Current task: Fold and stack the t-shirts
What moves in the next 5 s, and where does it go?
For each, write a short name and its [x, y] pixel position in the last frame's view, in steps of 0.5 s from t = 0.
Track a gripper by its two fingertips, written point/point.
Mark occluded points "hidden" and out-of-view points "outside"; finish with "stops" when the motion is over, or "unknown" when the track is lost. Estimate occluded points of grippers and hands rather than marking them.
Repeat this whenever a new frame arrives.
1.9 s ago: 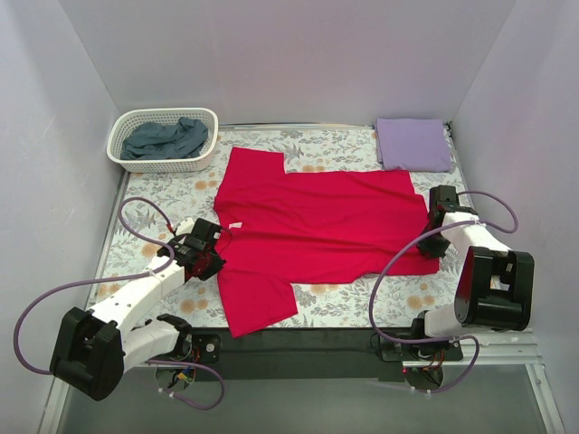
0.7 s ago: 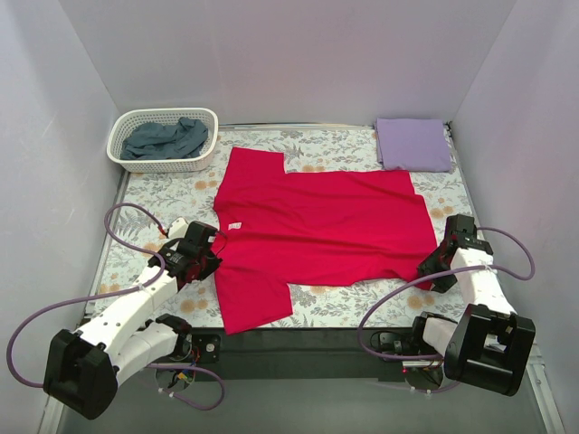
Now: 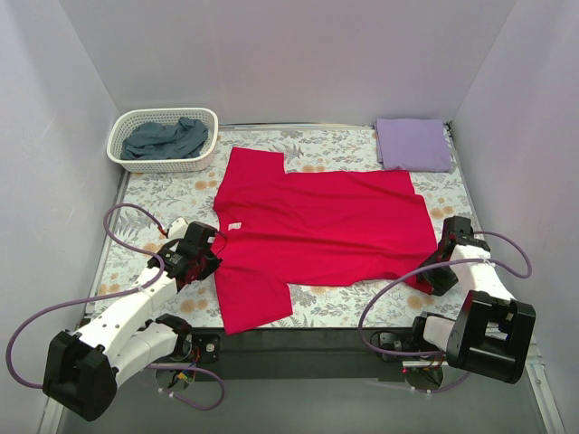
red t-shirt: [311, 232] [311, 235] [310, 234] [309, 232] [309, 228] [310, 223] stops
robot's left gripper: [215, 260]/[215, 260] [211, 260]/[211, 260] [208, 257]/[208, 257] [206, 264]/[206, 264] [208, 259]/[208, 259] [209, 246]/[209, 246] [208, 239]/[208, 239] [210, 241]/[210, 241] [206, 243]/[210, 230] [212, 271]/[219, 248] [227, 293]/[233, 276]
robot's right gripper: [421, 282]/[430, 292] [427, 285]/[429, 287] [436, 274]/[436, 274] [438, 266]/[438, 266] [438, 252]/[438, 252] [435, 245]/[435, 245] [430, 242]/[430, 242] [426, 239]/[426, 240] [424, 217]/[435, 225] [374, 233]/[386, 236] [350, 249]/[362, 249]

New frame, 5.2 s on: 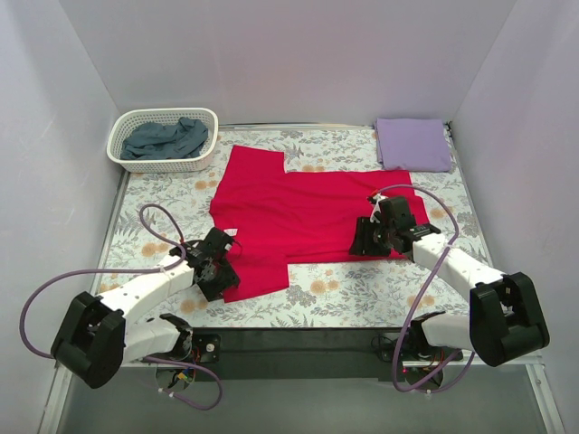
robot's left gripper: [228, 293]/[233, 281] [236, 267]/[236, 267] [253, 217]/[253, 217] [258, 199]/[258, 199] [253, 193]/[253, 193] [250, 198]/[250, 198] [246, 192]/[246, 192] [237, 202]/[241, 184] [219, 243]/[220, 237] [213, 251]/[214, 246] [192, 266]/[192, 259]
robot's right gripper: [351, 251]/[362, 252] [352, 252]/[363, 252] [355, 253]/[367, 253] [356, 251]/[368, 251] [356, 252]/[368, 251] [357, 255]/[368, 254] [359, 256]/[371, 256] [366, 252]/[379, 252] [379, 252]/[389, 253] [382, 253]/[392, 255] [379, 267]/[390, 269]

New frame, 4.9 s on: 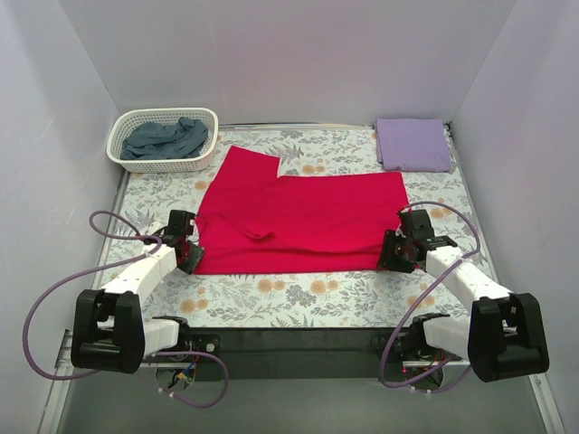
robot's left gripper: [196, 261]/[195, 256] [196, 244]/[198, 228] [221, 266]/[227, 254] [220, 270]/[226, 258] [220, 270]/[226, 258] [215, 254]/[223, 233] [202, 265]/[209, 243] [203, 269]/[210, 247] [203, 270]/[210, 248] [203, 268]/[211, 247] [225, 234]/[231, 219]
robot's right gripper: [379, 264]/[389, 267] [376, 252]/[385, 254] [365, 257]/[373, 257] [367, 240]/[376, 241] [368, 214]/[378, 214] [303, 234]/[312, 226] [263, 243]/[268, 231] [255, 240]/[257, 231] [266, 221]/[269, 216] [289, 214]/[294, 210] [361, 228]/[370, 228]

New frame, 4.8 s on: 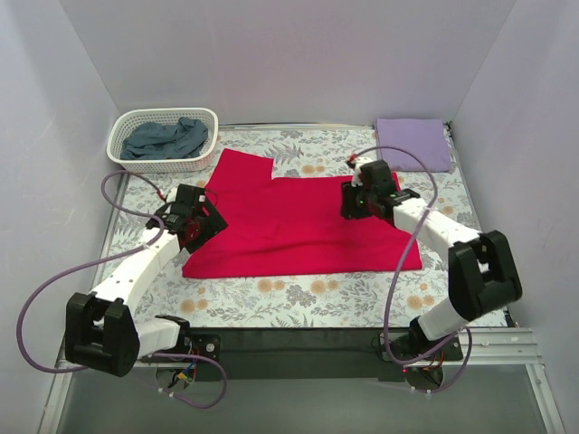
robot's left gripper: [212, 242]/[219, 222] [244, 224]/[248, 215] [243, 222]/[245, 216] [235, 213]/[239, 201] [269, 216]/[277, 208] [274, 226]/[280, 222] [279, 218]/[279, 218] [279, 218]/[283, 215] [259, 216]/[274, 202] [208, 263]/[214, 248] [201, 272]/[204, 256]
robot's right gripper: [341, 212]/[350, 210] [384, 247]/[392, 248] [394, 251]/[401, 254] [394, 251]/[402, 255] [394, 251]/[402, 255] [394, 251]/[402, 255] [394, 251]/[402, 255] [394, 251]/[402, 255] [391, 252]/[399, 256] [387, 252]/[395, 255] [384, 254]/[391, 259]

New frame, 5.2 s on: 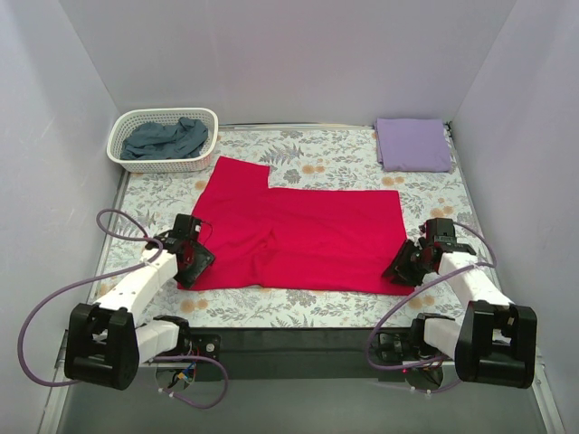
red t-shirt: [293, 235] [293, 235] [293, 235] [296, 236] [301, 237] [306, 238] stops
robot's left gripper: [201, 277]/[203, 261] [200, 240]/[208, 219] [204, 229]/[214, 210] [201, 224]/[211, 204] [208, 208]/[221, 189] [216, 202]/[228, 190] [214, 201]/[222, 194] [218, 198]/[224, 192] [223, 194]/[223, 194] stops
robot's right gripper: [384, 274]/[390, 279] [397, 236]/[406, 240] [387, 262]/[395, 266] [408, 264]/[416, 268] [409, 208]/[419, 210] [402, 198]/[411, 199] [397, 199]/[405, 200] [398, 194]/[406, 194] [399, 190]/[409, 190] stops

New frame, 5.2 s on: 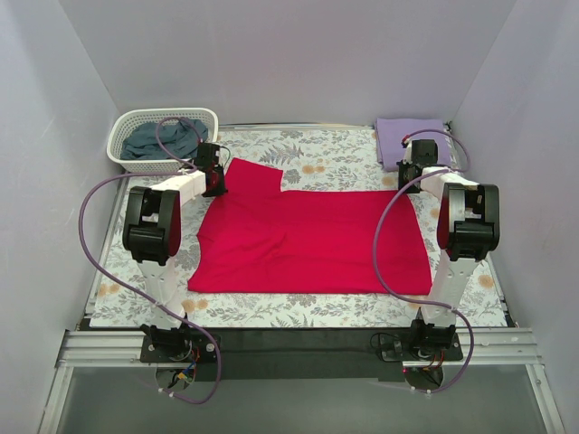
red t-shirt: [307, 239] [307, 239] [309, 239] [311, 243] [310, 251] [310, 254] stops
robot's left gripper: [223, 194]/[223, 194] [222, 198]/[222, 198] [217, 190]/[217, 190] [214, 202]/[214, 202] [212, 215]/[212, 215] [211, 228]/[211, 228] [213, 235]/[213, 235] [210, 244]/[213, 240] [202, 235]/[213, 215] [215, 217]/[225, 203] [220, 214]/[230, 200]
robot's right gripper: [404, 190]/[404, 190] [407, 186]/[407, 186] [410, 184]/[410, 184] [417, 192]/[417, 192] [422, 210]/[422, 210] [425, 221]/[425, 221] [423, 231]/[424, 231] [418, 235]/[425, 238] [376, 207]/[388, 208] [302, 206]/[310, 205] [276, 208]/[283, 209]

